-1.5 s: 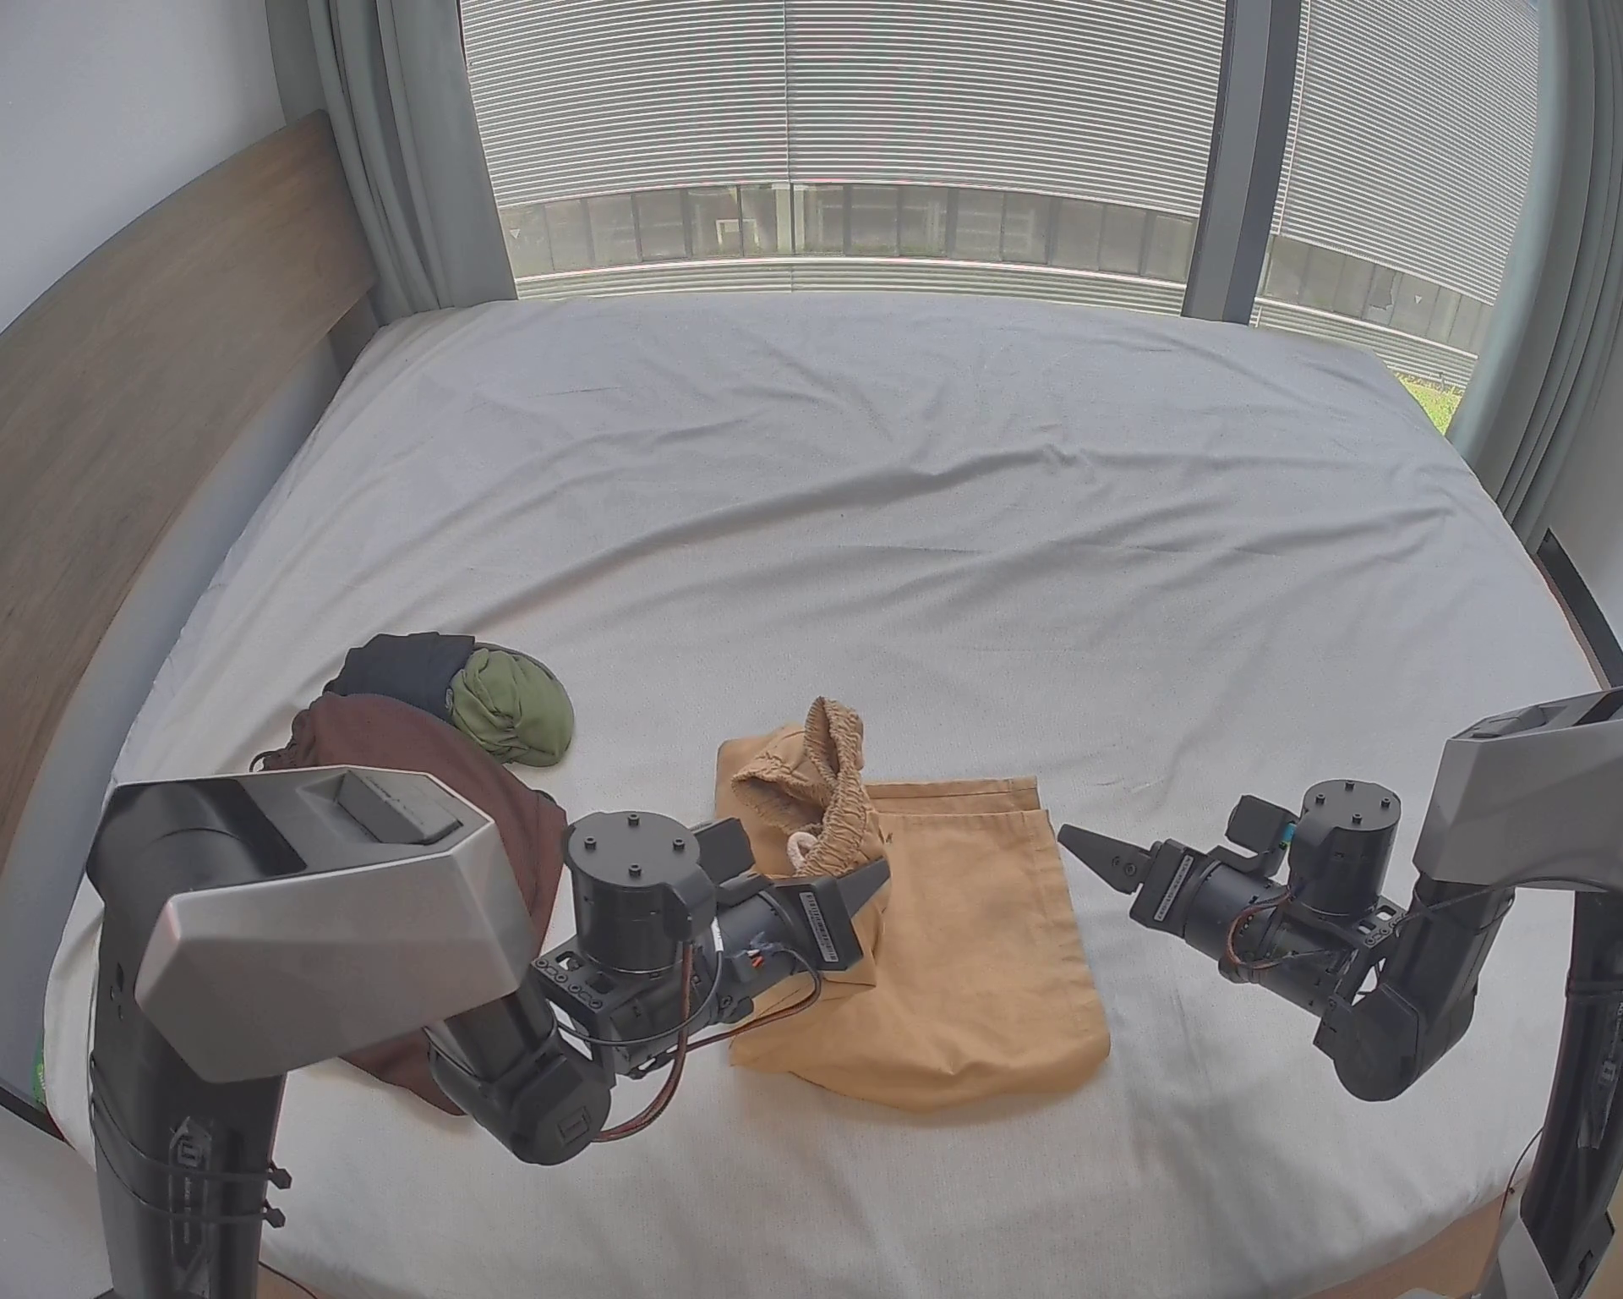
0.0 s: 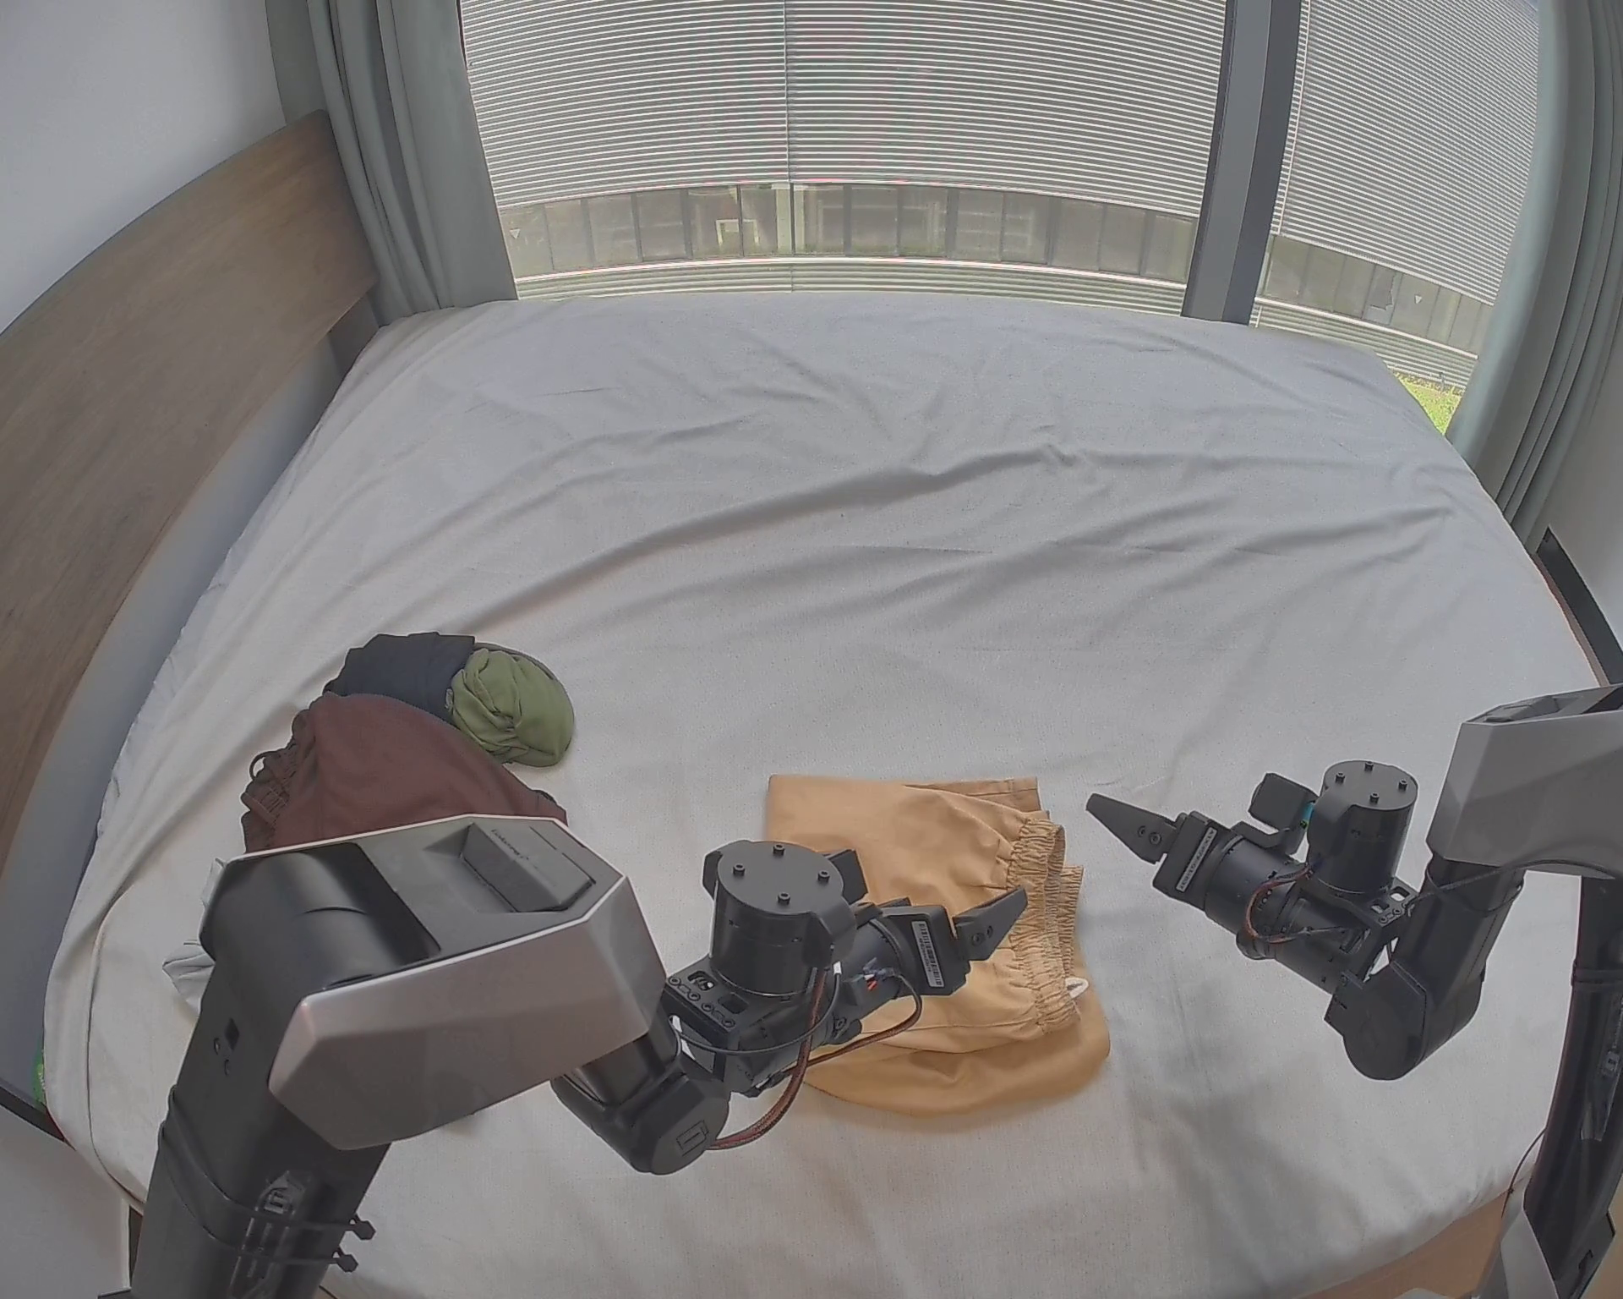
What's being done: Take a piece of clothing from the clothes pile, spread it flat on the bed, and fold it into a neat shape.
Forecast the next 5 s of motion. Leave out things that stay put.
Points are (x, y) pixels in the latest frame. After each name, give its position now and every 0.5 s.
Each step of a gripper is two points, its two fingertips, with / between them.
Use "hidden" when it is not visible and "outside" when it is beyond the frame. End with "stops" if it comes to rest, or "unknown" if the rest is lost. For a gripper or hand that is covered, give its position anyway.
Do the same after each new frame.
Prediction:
tan shorts: (923, 944) (923, 944) (923, 944) (923, 944) (923, 944) (923, 944) (920, 942) (916, 939) (907, 922) (895, 874) (885, 797)
robot's left gripper: (908, 898)/(1017, 891) (859, 883)/(971, 871) (687, 852)/(791, 829) (539, 837)/(638, 842) (512, 885)/(617, 915) (514, 895)/(619, 926) (514, 898)/(618, 927) (514, 899)/(619, 929) (502, 887)/(606, 917) (498, 896)/(601, 926) (500, 900)/(603, 929)
robot's right gripper: (1097, 795)/(1166, 828) (1091, 812)/(1161, 844) (1068, 879)/(1144, 906) (1052, 925)/(1130, 947) (1041, 962)/(1119, 982) (1006, 982)/(1082, 1006) (978, 982)/(1051, 1009) (1008, 996)/(1021, 1001) (988, 949)/(1000, 953) (970, 848)/(981, 851) (944, 724)/(954, 729)

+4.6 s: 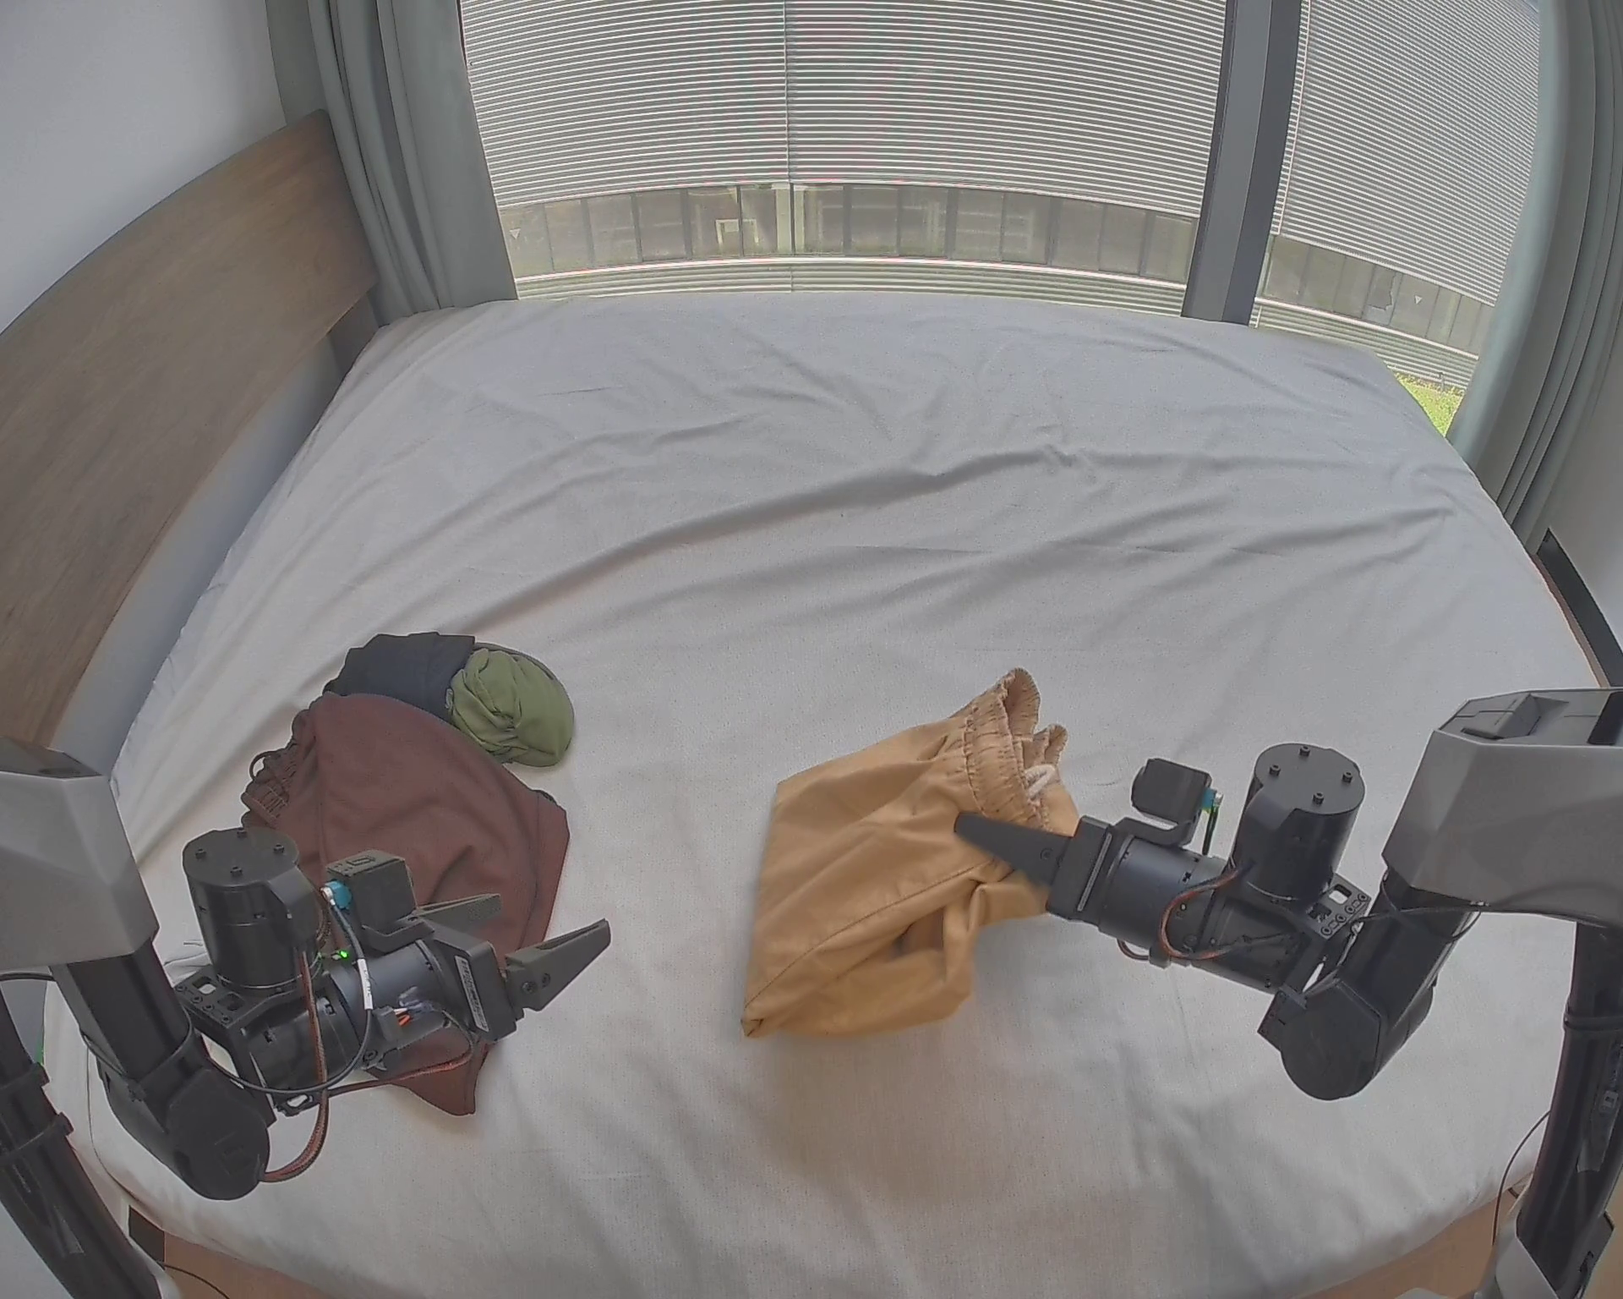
tan shorts: (893, 863) (883, 781) (874, 699) (865, 664) (855, 641) (859, 661) (882, 746) (895, 754) (908, 764) stops
robot's right gripper: (965, 819)/(976, 823) (938, 702)/(948, 707) (924, 603)/(934, 610) (918, 599)/(928, 607) (893, 512)/(903, 521) (909, 621)/(920, 627) (959, 722)/(970, 726) (966, 756)/(993, 766) (1021, 723)/(1081, 745) (991, 633)/(1056, 655) (931, 722)/(1000, 734)

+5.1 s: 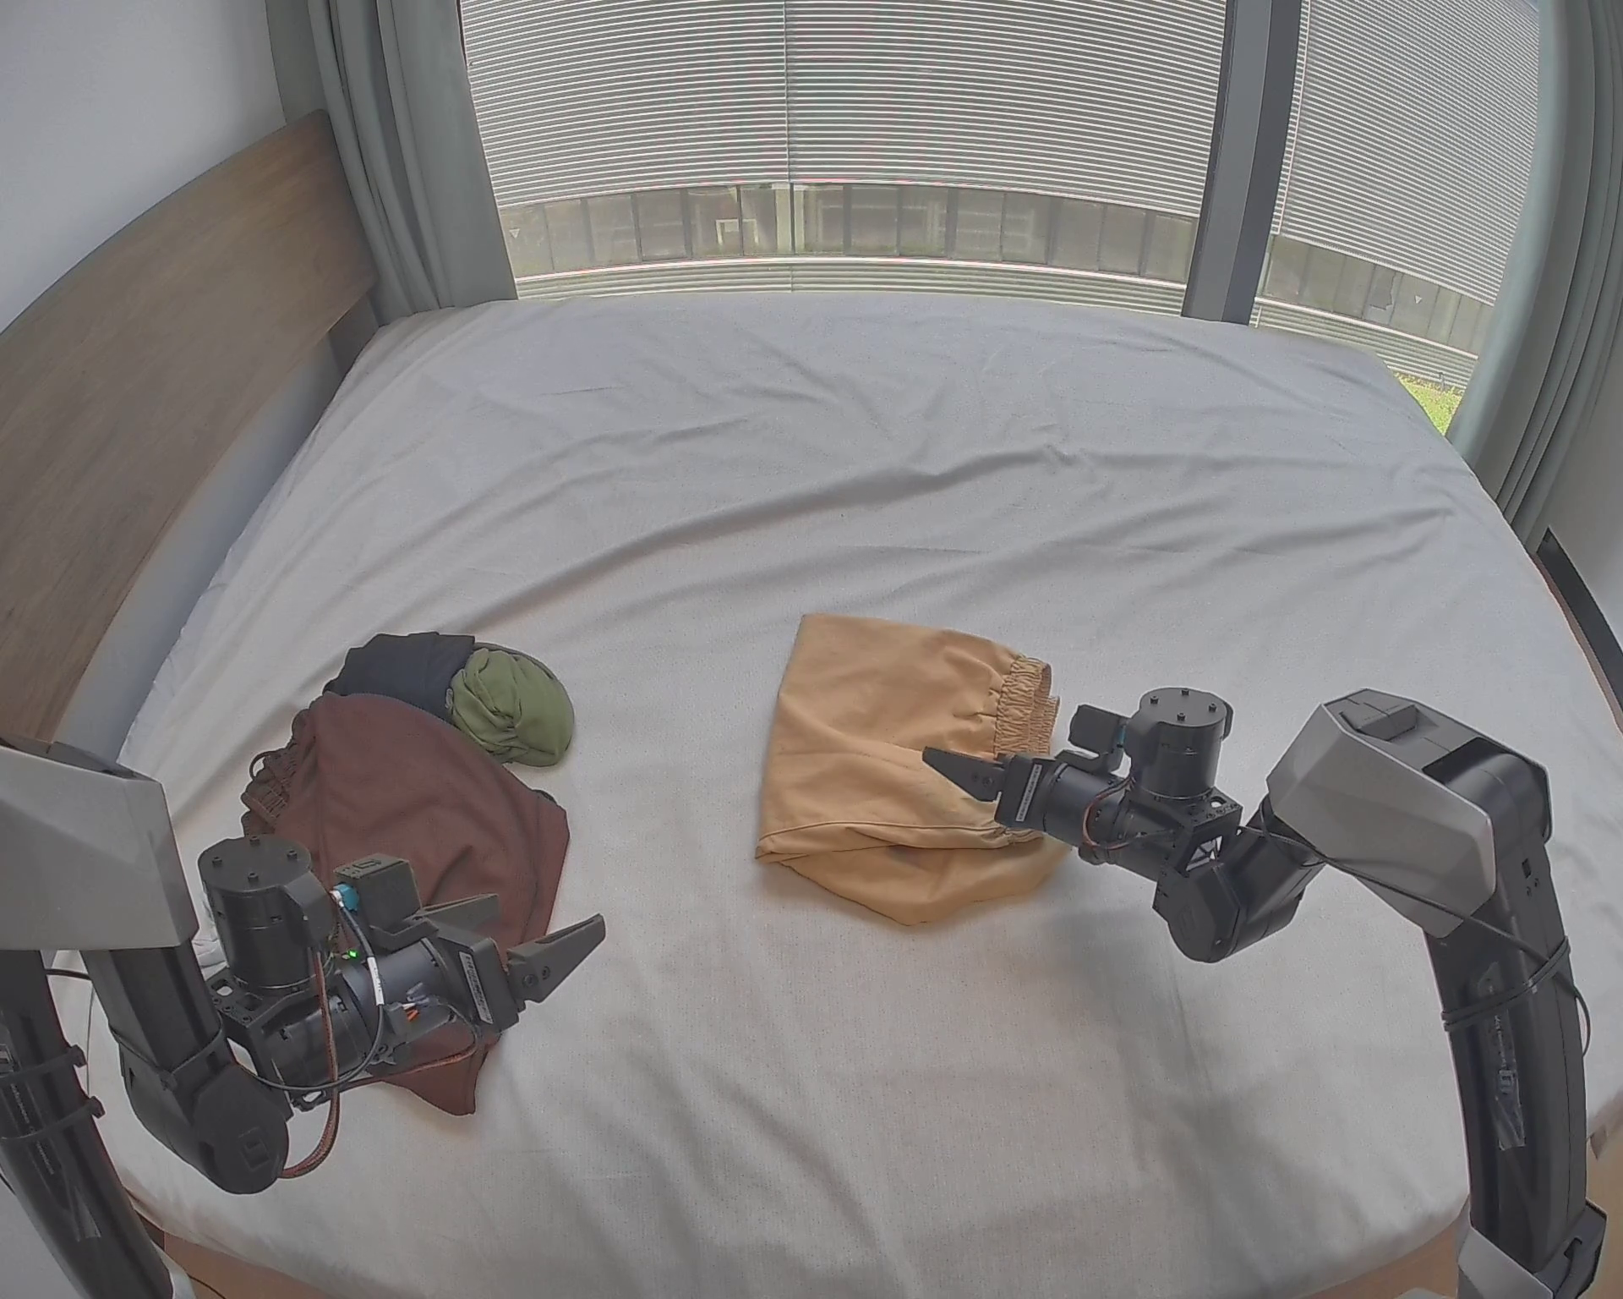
robot's left gripper: (497, 898)/(597, 922) (501, 868)/(599, 885) (479, 778)/(580, 834) (327, 872)/(408, 969) (188, 986)/(244, 1137) (127, 949)/(170, 1114) (136, 1080)/(211, 1228) (98, 1062)/(195, 1198) (91, 1081)/(207, 1178) (69, 1085)/(183, 1150) (70, 1086)/(185, 1151)
robot's right gripper: (931, 744)/(1002, 752) (953, 731)/(1027, 741) (1133, 659)/(1208, 667) (1458, 729)/(1492, 708) (1573, 932)/(1589, 864) outside (1589, 1047)/(1619, 969) (1561, 1049)/outside (1564, 1047)/outside (1576, 1037)/outside (1531, 1082)/(1616, 1028)

